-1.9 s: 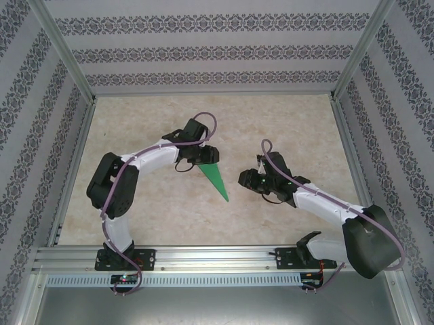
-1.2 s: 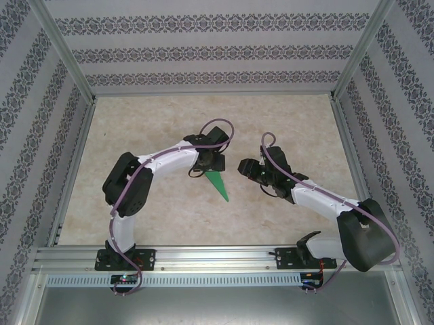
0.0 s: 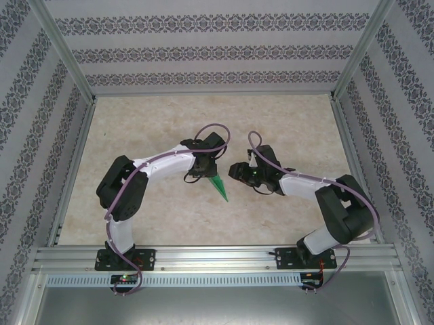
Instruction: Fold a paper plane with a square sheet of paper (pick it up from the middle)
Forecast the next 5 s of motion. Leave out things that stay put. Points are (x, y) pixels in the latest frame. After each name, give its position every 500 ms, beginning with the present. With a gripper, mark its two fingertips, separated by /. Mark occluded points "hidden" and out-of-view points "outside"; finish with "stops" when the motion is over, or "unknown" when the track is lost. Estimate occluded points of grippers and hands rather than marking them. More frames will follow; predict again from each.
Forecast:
green folded paper plane: (214, 179) (214, 179) (214, 179) (214, 179) (214, 179) (215, 179) (216, 178) (219, 177) (223, 176) (228, 175) (227, 174)
robot's left gripper: (201, 174)/(208, 173) (200, 178)/(204, 177) (200, 178)/(204, 177) (200, 178)/(204, 177) (200, 178)/(204, 177) (200, 178)/(204, 177) (200, 178)/(204, 177) (203, 166)/(210, 166) (196, 165)/(204, 164) stops
robot's right gripper: (229, 173)/(236, 177) (218, 177)/(225, 180) (214, 180)/(221, 183) (212, 182)/(218, 184) (212, 185)/(219, 186) (214, 185)/(219, 186) (214, 185)/(216, 185) (220, 180)/(220, 180) (231, 174)/(233, 174) (232, 180)/(234, 180) (230, 181)/(234, 181)

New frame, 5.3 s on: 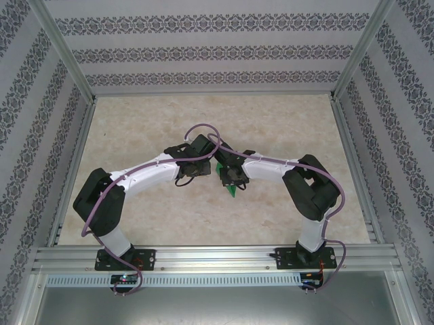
green folded paper plane: (227, 173) (223, 169) (220, 168) (218, 168) (221, 168) (223, 167) stops
robot's left gripper: (196, 168)/(204, 167) (186, 168)/(194, 166) (184, 167)/(192, 165) (184, 166)/(192, 165) (185, 167)/(192, 165) (185, 167)/(193, 165) (185, 167)/(193, 165) (182, 161)/(191, 159) (161, 154)/(178, 150) (134, 153)/(160, 145) (118, 156)/(143, 145)
robot's right gripper: (229, 181)/(232, 181) (224, 175)/(228, 175) (222, 173)/(227, 173) (220, 174)/(228, 174) (221, 175)/(229, 174) (221, 172)/(230, 171) (221, 158)/(232, 157) (243, 142)/(262, 142) (278, 138)/(305, 144) (283, 144)/(309, 149) (279, 144)/(304, 146)

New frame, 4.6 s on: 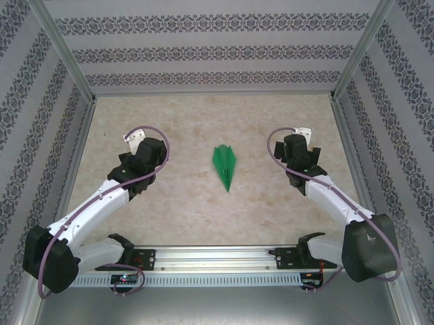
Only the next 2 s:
robot's left gripper: (131, 154)/(157, 145) (117, 156)/(143, 146) (115, 159)/(141, 150) (114, 157)/(139, 151) (127, 155)/(151, 154)

